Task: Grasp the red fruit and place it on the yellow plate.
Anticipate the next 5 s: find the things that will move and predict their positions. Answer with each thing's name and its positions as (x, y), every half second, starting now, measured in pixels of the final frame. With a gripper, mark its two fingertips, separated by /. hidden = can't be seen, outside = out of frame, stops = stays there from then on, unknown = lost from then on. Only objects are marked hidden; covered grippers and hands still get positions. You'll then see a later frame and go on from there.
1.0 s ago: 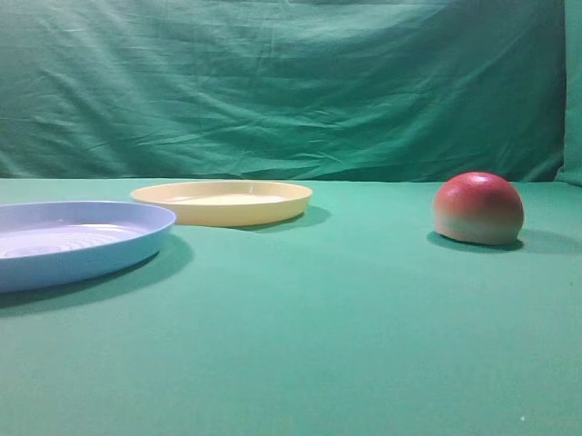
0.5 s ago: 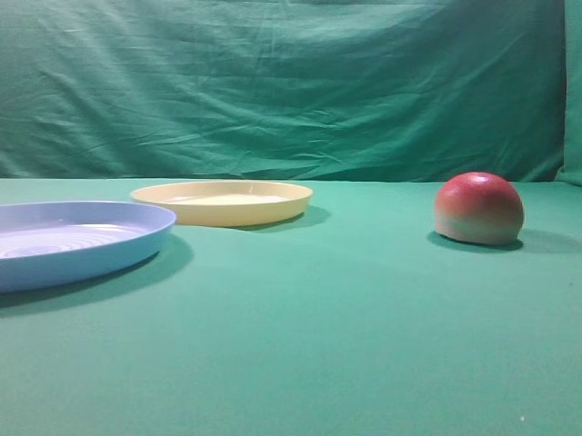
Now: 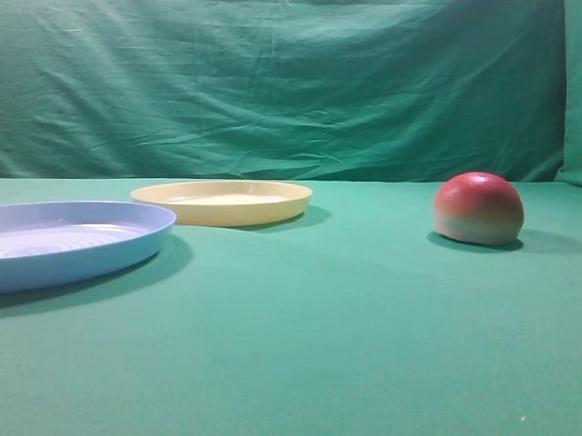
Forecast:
red fruit: (478, 208) (478, 208) (478, 208) (478, 208) (478, 208) (478, 208) (478, 208) (472, 184) (373, 179) (252, 180) (224, 184)
black robot gripper: outside outside outside outside outside (504, 119)/(568, 110) (447, 200)/(528, 188) (437, 203)/(503, 187) (336, 187)/(401, 171) (209, 172)/(279, 158) (182, 45)/(236, 45)

